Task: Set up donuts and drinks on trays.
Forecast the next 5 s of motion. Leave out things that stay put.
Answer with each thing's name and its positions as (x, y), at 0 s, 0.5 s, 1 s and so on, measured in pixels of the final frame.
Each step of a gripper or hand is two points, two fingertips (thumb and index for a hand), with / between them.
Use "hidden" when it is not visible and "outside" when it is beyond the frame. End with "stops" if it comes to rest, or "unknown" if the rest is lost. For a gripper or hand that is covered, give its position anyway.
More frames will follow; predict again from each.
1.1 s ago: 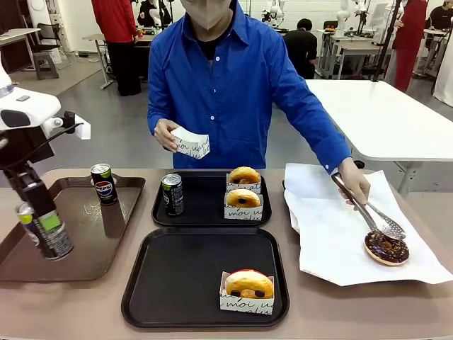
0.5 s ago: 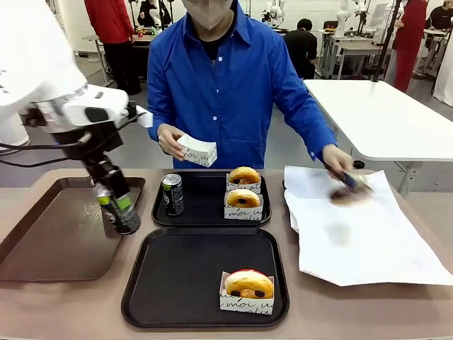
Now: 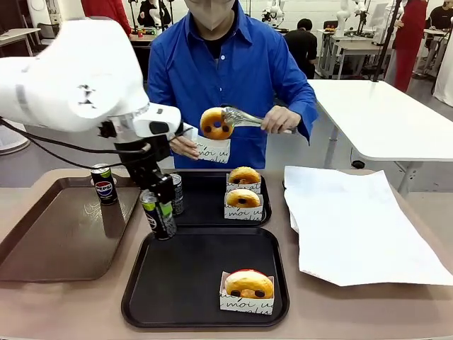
black and green Pepsi can: (158, 214) (171, 227) (164, 242) (55, 239) (84, 222) (143, 223) (172, 232) (171, 237) stops
chocolate glazed donut: (217, 124) (216, 137) (242, 216) (246, 242) stops
white printed paper box: (211, 147) (217, 149) (243, 227) (245, 248) stops
metal tongs: (255, 120) (257, 118) (304, 105) (307, 108) (292, 112) (273, 110) (269, 108) (272, 112) (280, 115) stops
hand on the left: (195, 138)/(198, 147) (200, 146)/(202, 155) (229, 209)/(223, 225) (231, 217)/(218, 238) (188, 160)/(182, 163) outside outside outside outside outside outside
hand on the right: (264, 122)/(263, 129) (268, 122)/(265, 129) (311, 115)/(301, 126) (313, 118)/(302, 128) (295, 125)/(282, 135) (275, 126)/(263, 133) (272, 123)/(260, 130) (274, 126)/(260, 133) (281, 130)/(270, 137) stops
robot's left gripper: (165, 211)/(152, 201) (181, 226)/(168, 216) (173, 240)/(159, 229) (69, 236)/(59, 220) (91, 222)/(79, 208) (161, 225)/(146, 215) (184, 231)/(167, 223) (184, 235)/(165, 224) (184, 222)/(157, 207) (150, 225)/(121, 207) (149, 225)/(120, 207)

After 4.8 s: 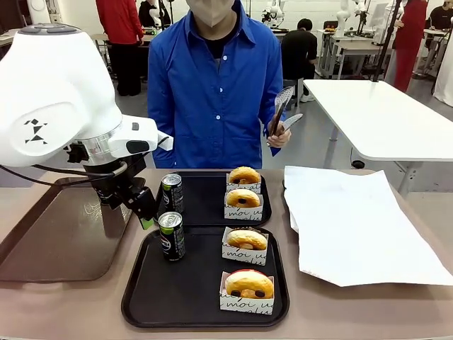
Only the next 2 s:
robot's left gripper: (148, 226)/(119, 208) (134, 208)/(105, 197) (64, 177)/(44, 189) (22, 170)/(21, 192) outside

